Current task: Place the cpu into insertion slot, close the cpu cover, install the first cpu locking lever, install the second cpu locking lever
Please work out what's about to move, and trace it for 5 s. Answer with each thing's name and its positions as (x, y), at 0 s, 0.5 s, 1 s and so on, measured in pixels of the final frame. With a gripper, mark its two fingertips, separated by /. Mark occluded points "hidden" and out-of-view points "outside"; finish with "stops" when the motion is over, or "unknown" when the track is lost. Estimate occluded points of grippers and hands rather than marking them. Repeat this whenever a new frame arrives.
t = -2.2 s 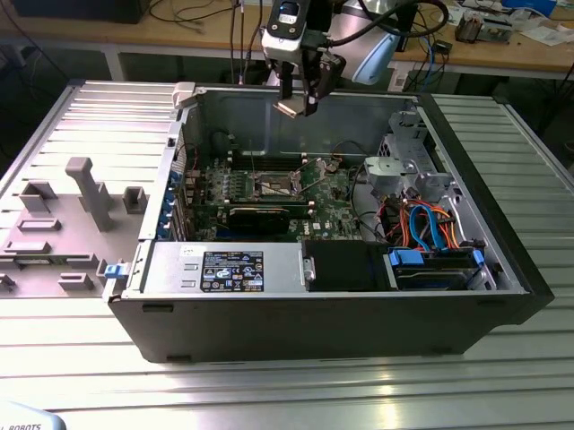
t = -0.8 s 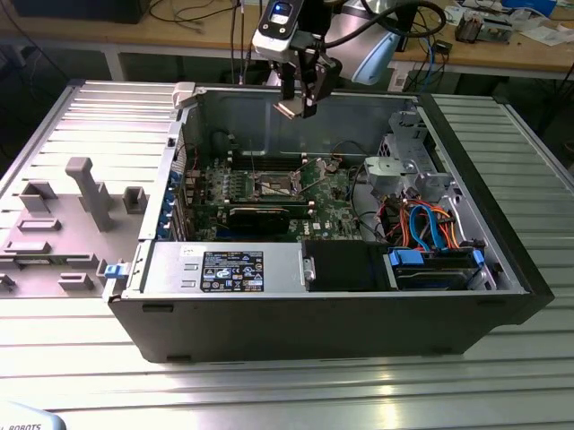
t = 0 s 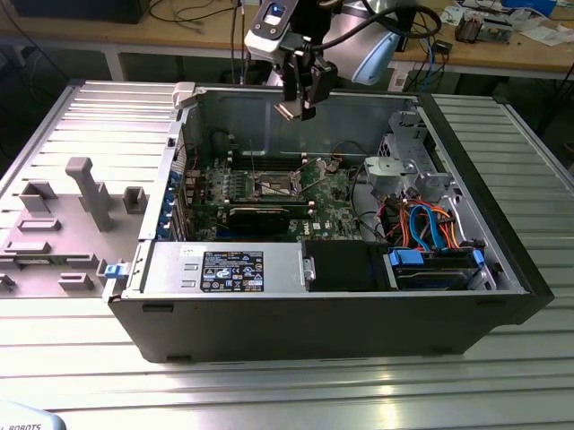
square silver cpu: (294, 108) (292, 112) (291, 115) (291, 117) (291, 117) (291, 119) (291, 121) (291, 123) (291, 124) stops
gripper: (305, 117)/(291, 102) (303, 121)/(291, 105) (300, 125)/(291, 109) (300, 126)/(292, 110) (300, 126)/(292, 110) (300, 126)/(292, 110) (299, 129)/(292, 112) (299, 133)/(293, 116) stops

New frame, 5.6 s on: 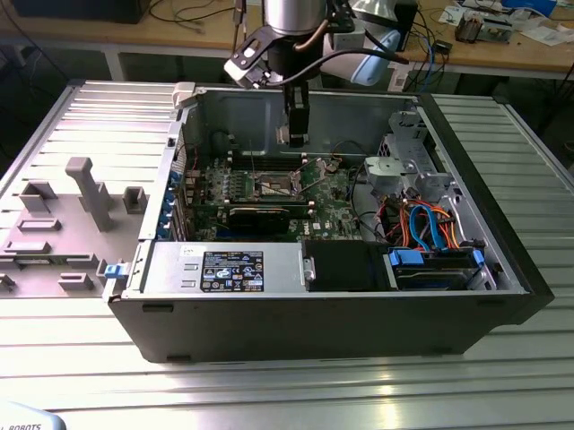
square silver cpu: (292, 134) (290, 138) (289, 140) (289, 140) (288, 142) (288, 144) (287, 145) (287, 147) (286, 149) (285, 150) (282, 154)
gripper: (296, 145)/(293, 128) (292, 149)/(291, 132) (292, 149)/(291, 133) (292, 149)/(291, 133) (292, 150)/(291, 133) (289, 156)/(288, 139) (289, 159)/(287, 142) (289, 159)/(287, 142) (289, 159)/(287, 142) (288, 160)/(286, 143) (285, 165)/(283, 148)

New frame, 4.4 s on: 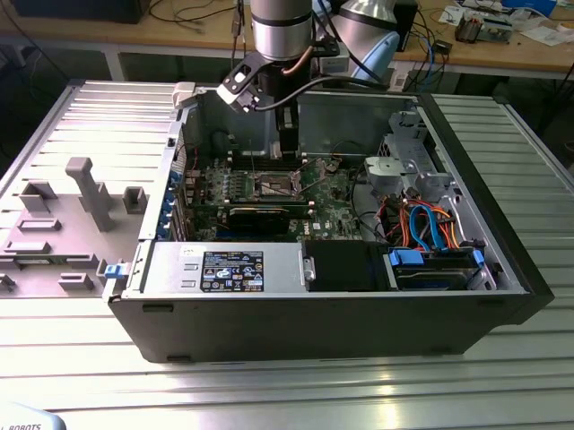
square silver cpu: (286, 150) (283, 153) (281, 159) (280, 166) (280, 166) (280, 166) (279, 167) (278, 170) (277, 173) (276, 177) (274, 179)
gripper: (289, 159)/(287, 143) (285, 164)/(284, 147) (283, 169)/(282, 152) (282, 176)/(281, 159) (282, 176)/(281, 159) (282, 176)/(281, 159) (282, 177)/(281, 160) (280, 181)/(279, 165) (279, 186)/(278, 169) (279, 188)/(278, 171) (277, 190)/(276, 173)

